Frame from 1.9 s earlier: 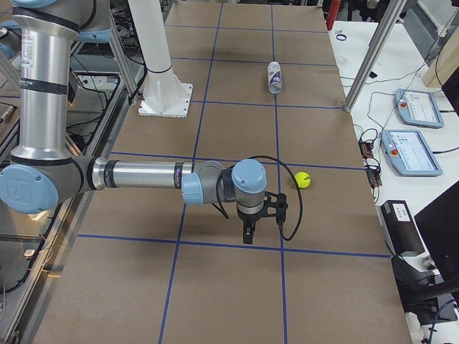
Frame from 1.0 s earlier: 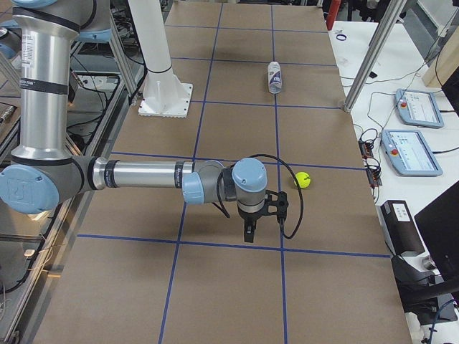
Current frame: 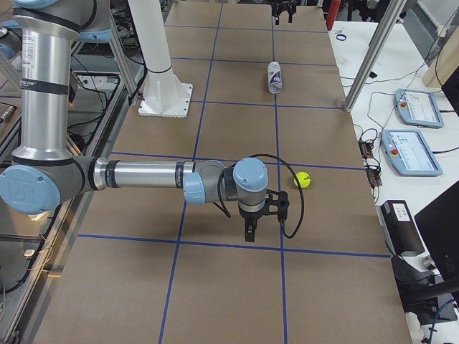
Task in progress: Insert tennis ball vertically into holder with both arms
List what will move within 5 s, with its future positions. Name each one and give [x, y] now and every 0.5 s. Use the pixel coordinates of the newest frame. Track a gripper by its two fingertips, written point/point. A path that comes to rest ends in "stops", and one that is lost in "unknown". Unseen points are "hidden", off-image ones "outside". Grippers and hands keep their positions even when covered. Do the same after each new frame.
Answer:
clear tennis ball can: [275, 77] [275, 77] [275, 77] [275, 77] [275, 77] [275, 77] [275, 78] [275, 78] [275, 79] [278, 73] [279, 68]
robot's left gripper: [288, 22]/[276, 24] [289, 45]/[273, 48] [282, 68]/[267, 71] [281, 77]/[265, 80] [283, 81]/[268, 85] [282, 83]/[267, 86] [281, 84]/[266, 87] [281, 87]/[267, 90] [281, 87]/[268, 90] [285, 78]/[273, 82] [289, 59]/[277, 67]

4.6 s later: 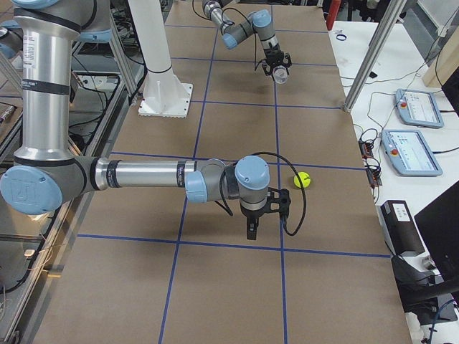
clear tennis ball can: [279, 71] [279, 67] [280, 63] [280, 60] [279, 68] [277, 75] [275, 80] [272, 82] stops
robot's left gripper: [286, 75]/[274, 80] [290, 56]/[278, 64] [291, 45]/[281, 51] [293, 42]/[283, 47] [291, 50]/[283, 55] [286, 58]/[278, 62] [283, 60]/[275, 65] [280, 63]/[272, 68] [280, 63]/[270, 69] [280, 61]/[269, 66] [280, 53]/[269, 58]
robot's right gripper: [255, 209]/[253, 234] [255, 206]/[254, 230] [256, 204]/[254, 228] [256, 203]/[254, 227] [255, 202]/[254, 227] [255, 202]/[254, 227] [255, 202]/[254, 227] [255, 203]/[253, 228] [255, 203]/[253, 228] [255, 203]/[253, 228] [260, 198]/[260, 223]

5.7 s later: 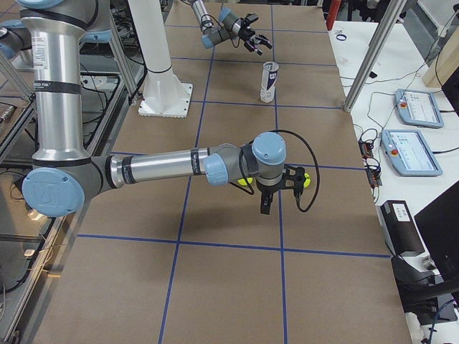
yellow tennis ball: [245, 177] [245, 177] [245, 177] [244, 177] [244, 177] [244, 176] [247, 169] [258, 143] [269, 116] [272, 99] [270, 86]
robot's left gripper: [270, 48]/[261, 54] [265, 59]/[257, 65] [264, 62]/[256, 68] [264, 62]/[256, 69] [264, 62]/[256, 68] [263, 62]/[255, 68] [263, 62]/[255, 69] [264, 71]/[256, 78] [266, 75]/[258, 82] [265, 80]/[257, 87] [266, 83]/[258, 90]
robot's right gripper: [270, 186]/[267, 209] [269, 166]/[267, 186] [259, 155]/[259, 172] [252, 160]/[253, 177] [249, 166]/[251, 182] [246, 169]/[248, 182] [249, 163]/[250, 174] [265, 134]/[266, 146] [274, 108]/[274, 120] [278, 92]/[277, 104] [277, 80]/[276, 92]

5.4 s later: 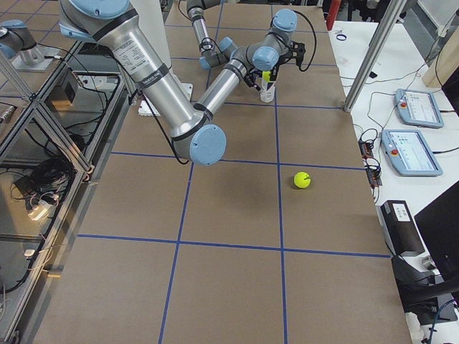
yellow tennis ball: [269, 75] [269, 66] [269, 57] [270, 52] [271, 52] [273, 53] [274, 54] [273, 59] [273, 63] stops
robot's left gripper: [268, 82]/[259, 90] [269, 83]/[261, 91] [271, 84]/[263, 92] [272, 83]/[264, 91] [273, 85]/[266, 93] stops
robot's right gripper: [273, 69]/[272, 80] [270, 60]/[269, 71] [270, 51]/[269, 62] [273, 45]/[272, 57] [274, 45]/[272, 57] [275, 47]/[273, 58] [277, 49]/[275, 59] [277, 53]/[275, 63] [278, 50]/[275, 64] [282, 50]/[280, 65] [286, 52]/[284, 65]

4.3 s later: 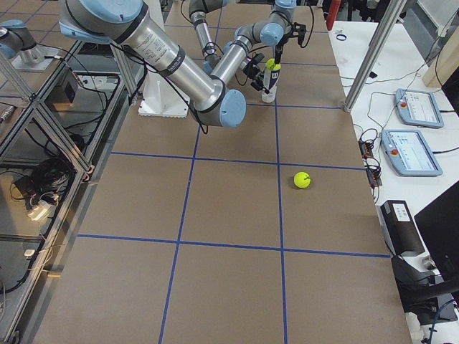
yellow tennis ball: [273, 65] [273, 65] [274, 64] [273, 70] [272, 82] [270, 92] hidden [270, 92] stops
robot's right gripper: [279, 49]/[277, 64] [285, 52]/[284, 67] [283, 54]/[282, 59] [274, 56]/[274, 56] [273, 62]/[273, 62] [284, 55]/[284, 55] [310, 83]/[310, 83] [308, 138]/[308, 138] [302, 154]/[309, 168] [298, 165]/[307, 181] [299, 170]/[308, 185]

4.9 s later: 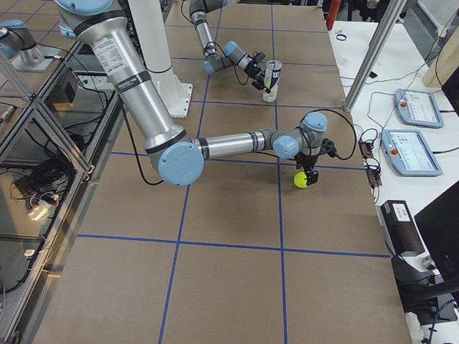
yellow tennis ball: [302, 180] [302, 180] [305, 175] [315, 156] [305, 107] [292, 72] [280, 63] [272, 62] [271, 74] [270, 81] [270, 82]
robot's right gripper: [299, 169]/[308, 184] [297, 171]/[306, 186] [297, 172]/[305, 185] [310, 155]/[316, 166] [308, 98]/[310, 109] [288, 55]/[287, 67] [273, 48]/[271, 59] [273, 53]/[272, 63] stops

